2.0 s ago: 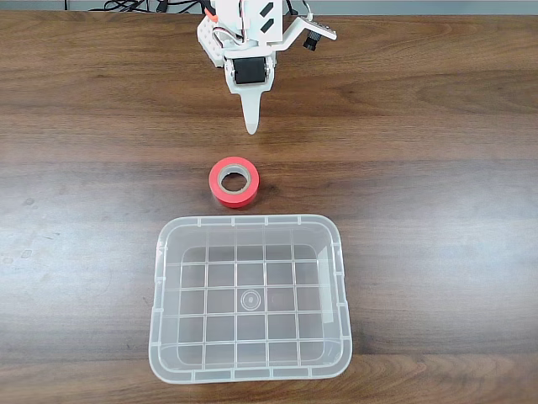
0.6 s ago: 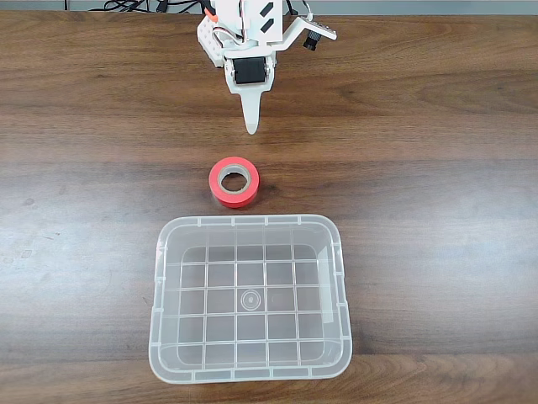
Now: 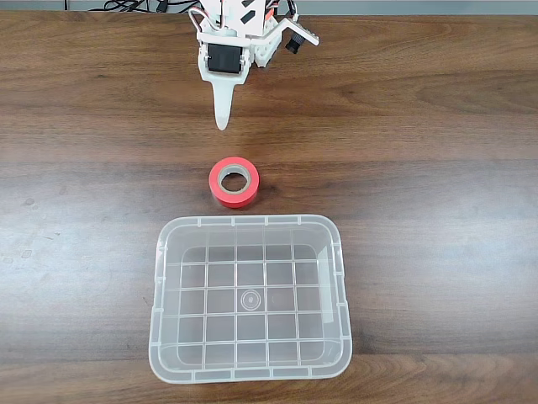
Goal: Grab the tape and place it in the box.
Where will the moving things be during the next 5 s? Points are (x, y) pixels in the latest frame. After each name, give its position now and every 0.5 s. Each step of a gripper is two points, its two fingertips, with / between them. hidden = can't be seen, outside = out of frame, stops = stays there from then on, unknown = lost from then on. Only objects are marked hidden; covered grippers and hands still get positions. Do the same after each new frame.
red tape roll: (234, 182) (234, 182) (234, 182) (234, 182) (234, 182) (234, 182) (231, 175) (229, 169) (228, 159) (238, 139) (246, 182)
gripper: (221, 131)/(221, 131) (214, 110)/(214, 110) (223, 118)/(223, 118) (231, 153)/(231, 153) (231, 155)/(230, 165) (231, 156)/(231, 171) (232, 159)/(232, 165) (232, 159)/(232, 164) (226, 145)/(226, 149) (233, 125)/(233, 129) (242, 169)/(243, 172)

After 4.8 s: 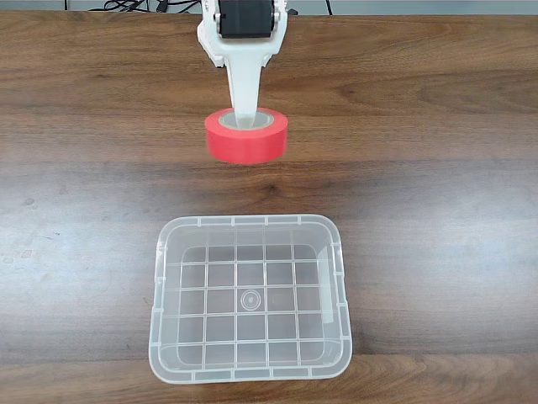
red tape roll: (246, 136) (246, 252) (247, 314) (248, 324) stops
gripper: (241, 131)/(242, 134) (244, 252)/(245, 258) (245, 286)/(246, 291) (245, 291)/(248, 311) (245, 274)/(247, 291) (243, 181)/(243, 181) (240, 72)/(240, 72) (242, 129)/(242, 129) (242, 143)/(242, 143) (249, 142)/(249, 142) (249, 142)/(249, 142)

